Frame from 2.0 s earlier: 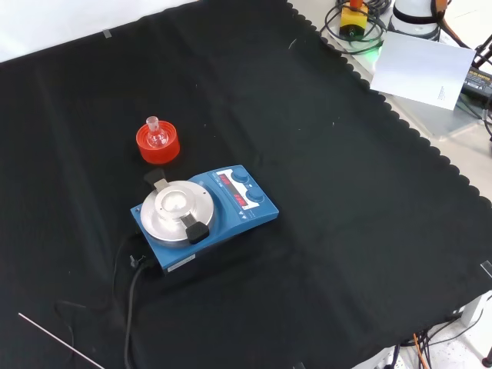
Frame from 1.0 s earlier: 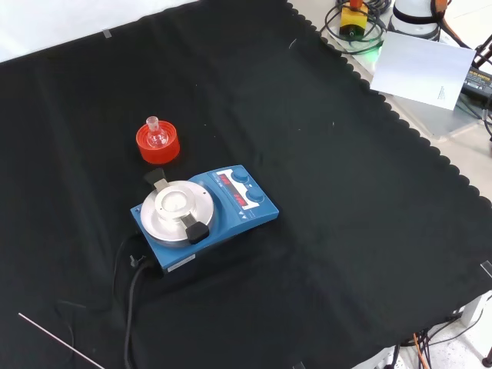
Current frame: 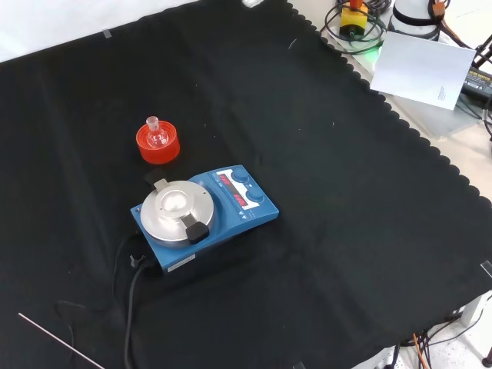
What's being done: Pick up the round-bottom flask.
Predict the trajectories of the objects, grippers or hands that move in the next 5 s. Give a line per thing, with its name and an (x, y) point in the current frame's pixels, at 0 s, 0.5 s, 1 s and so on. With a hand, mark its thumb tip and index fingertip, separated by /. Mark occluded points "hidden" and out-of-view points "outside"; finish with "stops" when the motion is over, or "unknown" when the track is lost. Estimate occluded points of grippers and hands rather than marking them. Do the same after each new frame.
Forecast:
white five-fingered robot hand: outside (221, 35)/(181, 28) (203, 54)/(164, 48) (191, 72)/(151, 64) (182, 88)/(143, 81) (173, 104)/(135, 98) (167, 113)/(129, 107) (166, 116)/(128, 110) (167, 122)/(128, 115) (167, 126)/(129, 119) (168, 127)/(129, 121)

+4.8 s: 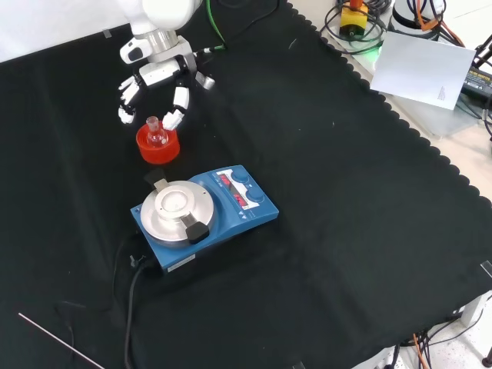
white five-fingered robot hand: (168, 127)/(129, 120) (168, 128)/(130, 122) (167, 128)/(138, 124) (166, 127)/(145, 124) (161, 125)/(150, 121) (161, 123)/(144, 119) (164, 126)/(142, 121) (166, 130)/(142, 125) (168, 133)/(142, 129) stops

